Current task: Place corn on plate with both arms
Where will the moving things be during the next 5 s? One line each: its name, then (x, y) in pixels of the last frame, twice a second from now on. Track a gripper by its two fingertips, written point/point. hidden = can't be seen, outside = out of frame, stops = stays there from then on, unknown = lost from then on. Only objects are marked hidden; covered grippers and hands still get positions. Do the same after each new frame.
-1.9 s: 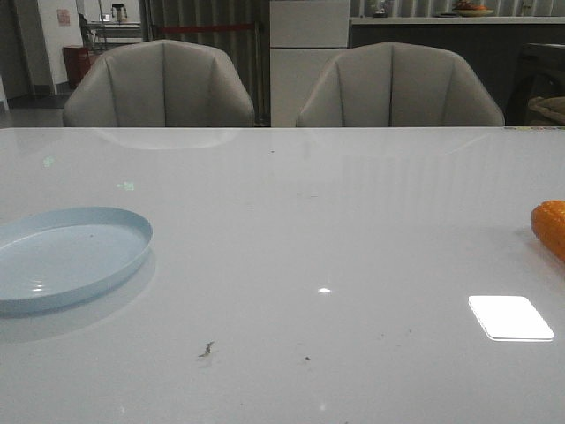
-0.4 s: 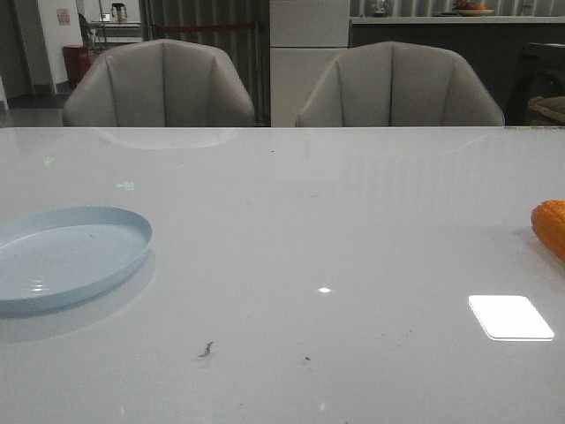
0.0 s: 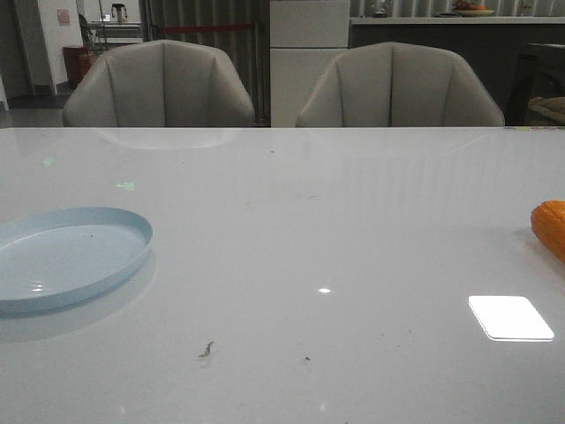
light blue plate: (64, 258) (64, 258) (64, 258) (64, 258) (64, 258) (64, 258) (66, 254) (73, 244) (99, 193) (182, 144) (294, 147)
robot's left gripper: outside outside outside outside outside outside/(6, 241) outside/(11, 254) outside/(1, 262) (10, 212)/(20, 210) (103, 149)/(112, 145) (232, 165)/(242, 161)

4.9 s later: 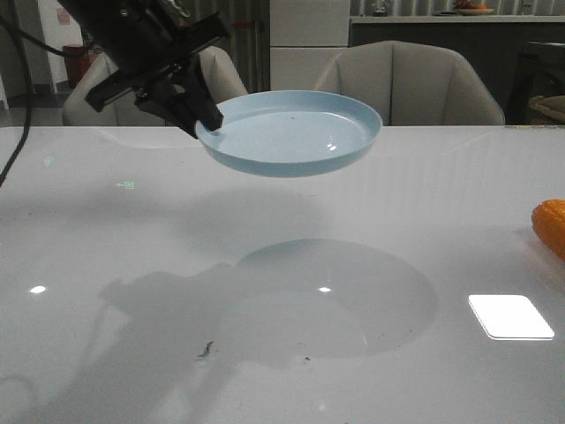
light blue plate: (289, 133) (309, 190) (330, 247) stops
orange corn cob: (554, 229) (554, 229) (554, 229) (554, 229) (554, 229) (554, 229) (554, 229) (555, 230) (553, 217) (484, 166) (403, 201)
robot's left gripper: (212, 148)/(221, 144) (239, 230)/(260, 225) (217, 172)/(238, 169) outside outside outside outside stops
robot's right gripper: outside outside outside outside outside outside outside outside outside (461, 139)/(501, 134) (314, 178)/(350, 167)

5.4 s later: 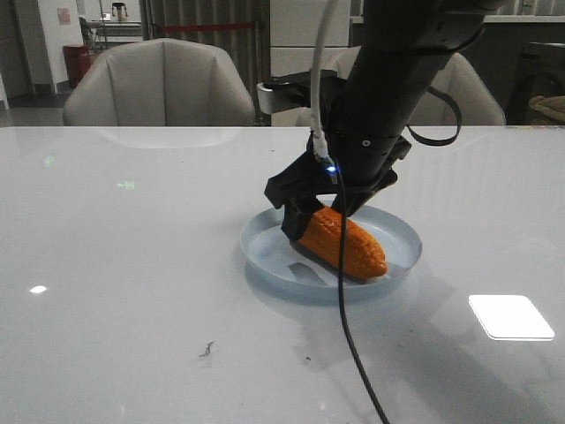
robot's right gripper: (305, 202)/(348, 187) (316, 33)/(364, 25) outside outside outside outside outside outside outside outside outside

